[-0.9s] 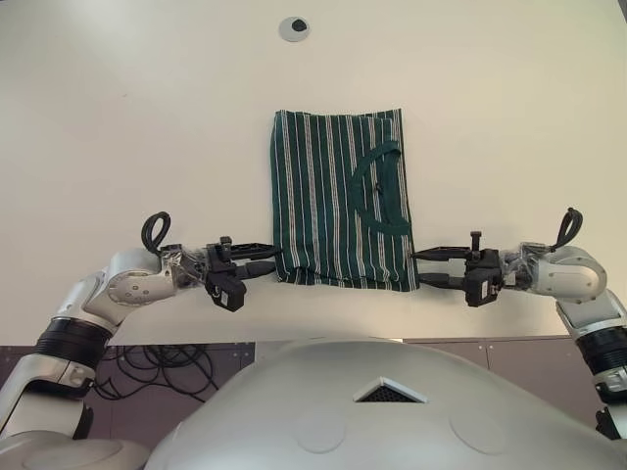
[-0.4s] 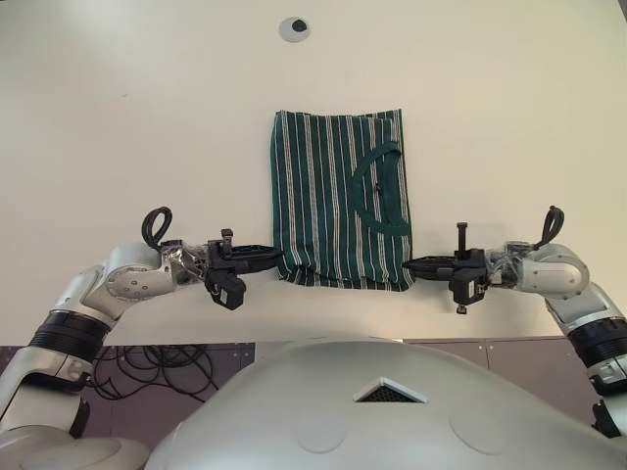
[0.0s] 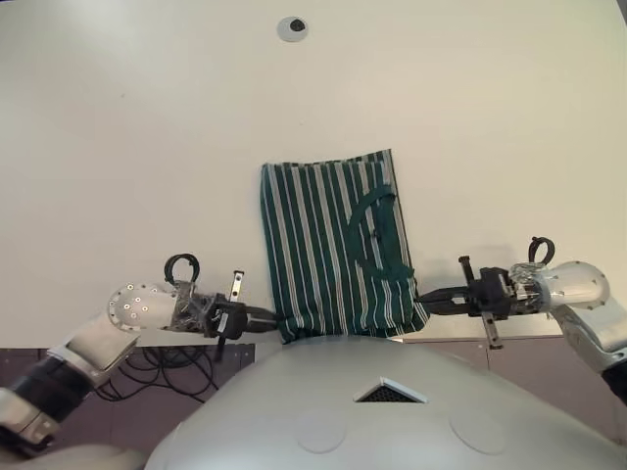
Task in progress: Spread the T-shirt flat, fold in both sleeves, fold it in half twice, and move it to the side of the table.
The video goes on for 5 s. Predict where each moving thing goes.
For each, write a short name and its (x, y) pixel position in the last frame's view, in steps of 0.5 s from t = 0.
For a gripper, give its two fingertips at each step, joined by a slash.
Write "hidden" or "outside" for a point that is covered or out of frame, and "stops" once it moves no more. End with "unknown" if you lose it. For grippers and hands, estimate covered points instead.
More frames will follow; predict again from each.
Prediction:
green striped T-shirt: (341, 249) (339, 251) (331, 215) (326, 192) (326, 186) (326, 180) (517, 151) (568, 146) (565, 146) (562, 145) (559, 144)
left gripper: (281, 317)/(278, 326) (285, 305)/(280, 316) (264, 240)/(266, 246) (244, 186)/(249, 188) (224, 148)/(231, 146) (204, 110)/(213, 103) (208, 90)/(220, 83) (198, 61)/(224, 59) (192, 49)/(223, 51) (188, 44)/(221, 47) (185, 40)/(219, 44)
right gripper: (414, 299)/(421, 306) (414, 294)/(422, 304) (402, 211)/(404, 221) (386, 159)/(382, 171) (363, 154)/(354, 171) (340, 148)/(327, 170) (540, 134)/(533, 135) (446, 82)/(420, 94) (431, 61)/(399, 74) (458, 49)/(426, 60) (474, 42)/(442, 51)

